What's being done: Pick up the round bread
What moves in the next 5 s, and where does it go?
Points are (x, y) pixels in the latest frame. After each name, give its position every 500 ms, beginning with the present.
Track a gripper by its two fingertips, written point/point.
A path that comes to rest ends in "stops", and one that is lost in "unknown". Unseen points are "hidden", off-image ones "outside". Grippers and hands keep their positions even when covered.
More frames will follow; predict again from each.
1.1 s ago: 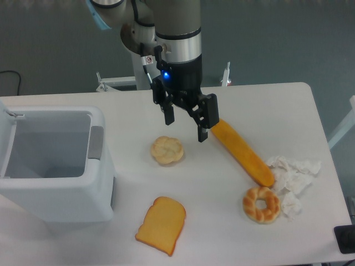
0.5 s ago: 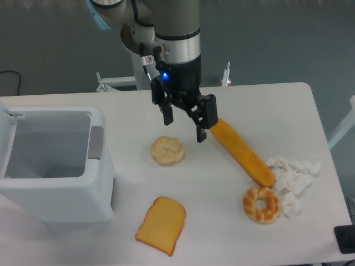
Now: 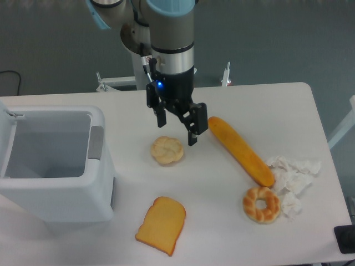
gripper: (195, 142)/(166, 126) (182, 143)/(155, 125) (172, 143)/(148, 124) (168, 144)/(144, 125) (167, 150)/(145, 130) (164, 152)/(143, 132) (164, 148)/(144, 127) (167, 155)/(146, 134) (176, 148)/(152, 131) (186, 149)/(159, 137) (185, 153)/(159, 141)

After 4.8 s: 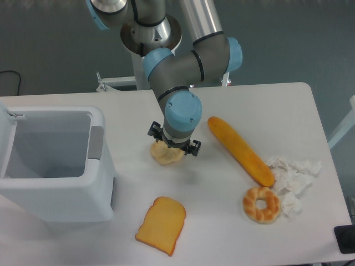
round bread roll: (167, 150) (167, 150) (167, 150) (167, 150) (167, 151) (167, 153) (167, 154) (167, 155) (163, 151) (175, 137) (179, 135)
gripper: (186, 151)/(159, 139) (184, 155)/(158, 143) (184, 159)/(159, 147) (181, 158)/(157, 146) (179, 159)/(159, 149) (171, 156)/(169, 154) (173, 155)/(173, 155) (176, 153)/(176, 153) (168, 153)/(168, 153) (182, 137)/(182, 137) (186, 134)/(186, 134)

